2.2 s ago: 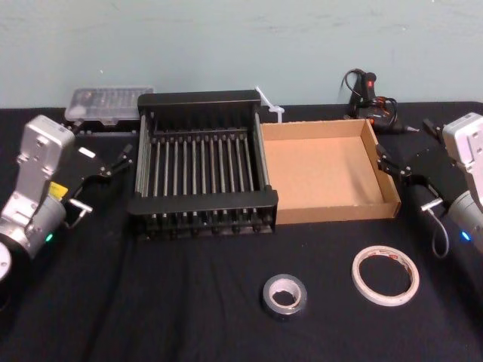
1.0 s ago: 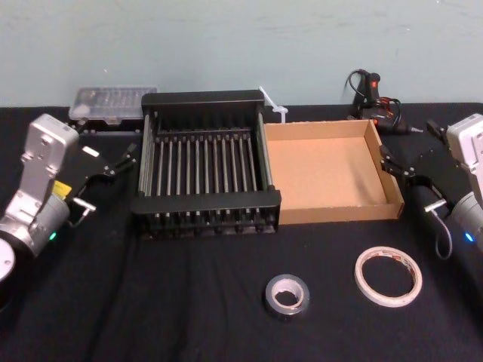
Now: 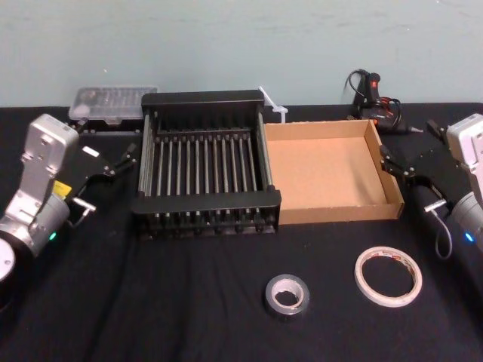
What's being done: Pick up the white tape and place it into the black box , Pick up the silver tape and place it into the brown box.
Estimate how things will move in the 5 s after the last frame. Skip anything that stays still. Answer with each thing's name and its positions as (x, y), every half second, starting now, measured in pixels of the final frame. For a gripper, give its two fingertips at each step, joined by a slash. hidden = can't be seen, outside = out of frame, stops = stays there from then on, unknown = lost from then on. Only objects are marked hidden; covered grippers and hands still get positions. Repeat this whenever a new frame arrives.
robot's right gripper: (386, 147)/(430, 126) (389, 144)/(433, 123) (396, 155)/(439, 134) (410, 192)/(451, 167) (406, 236)/(442, 213) (396, 257)/(430, 233) (386, 262)/(419, 240) (381, 263)/(414, 241) stops

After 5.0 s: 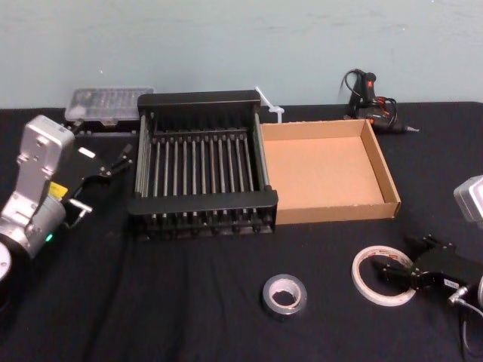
white tape roll: (386, 276) (386, 276) (384, 274) (383, 268) (381, 261) (371, 218) (332, 178) (291, 161) (257, 153) (243, 153) (228, 160)
robot's right gripper: (382, 263)/(413, 242) (389, 258)/(406, 247) (398, 254)/(402, 251) (398, 254)/(402, 252) (396, 244)/(400, 241) (388, 198)/(392, 195) (350, 159)/(354, 156) (308, 141)/(312, 138) (274, 132)/(278, 128) (261, 129)/(265, 125) (258, 131)/(268, 123)

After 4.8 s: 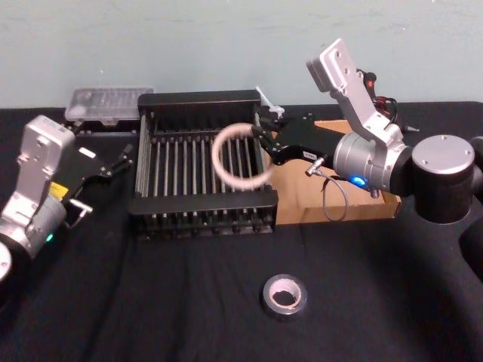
white tape roll: (242, 156) (208, 165) stops
robot's right gripper: (261, 129)/(266, 125) (253, 134)/(272, 119) (246, 140)/(279, 114) (258, 128)/(292, 107) (271, 126)/(306, 106) (291, 143)/(326, 120) (304, 181)/(336, 156) (295, 232)/(323, 201) (288, 267)/(311, 231) (285, 283)/(307, 246) (281, 285)/(303, 248)

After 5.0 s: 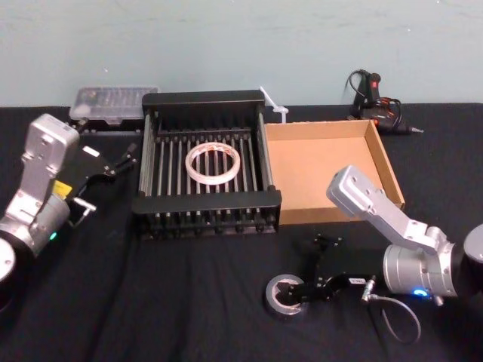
silver tape roll: (286, 297) (286, 297) (286, 297) (286, 297) (284, 293) (287, 289) (287, 287) (296, 268) (319, 228) (330, 203) (332, 191)
robot's right gripper: (281, 285)/(303, 248) (280, 287)/(302, 251) (281, 289)/(302, 253) (281, 289)/(303, 253) (284, 282)/(298, 259) (291, 273)/(295, 267) (291, 273)/(295, 267) (295, 260)/(299, 253) (318, 222)/(323, 216) (346, 173)/(352, 169) (349, 153)/(356, 150)

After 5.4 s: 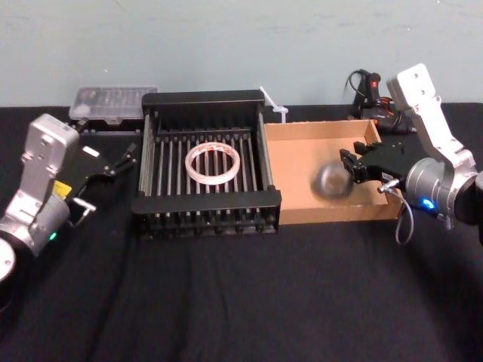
robot's right gripper: (347, 154)/(357, 150) (336, 158)/(364, 146) (337, 153)/(376, 136) (364, 129)/(410, 113) (379, 145)/(426, 131) stops

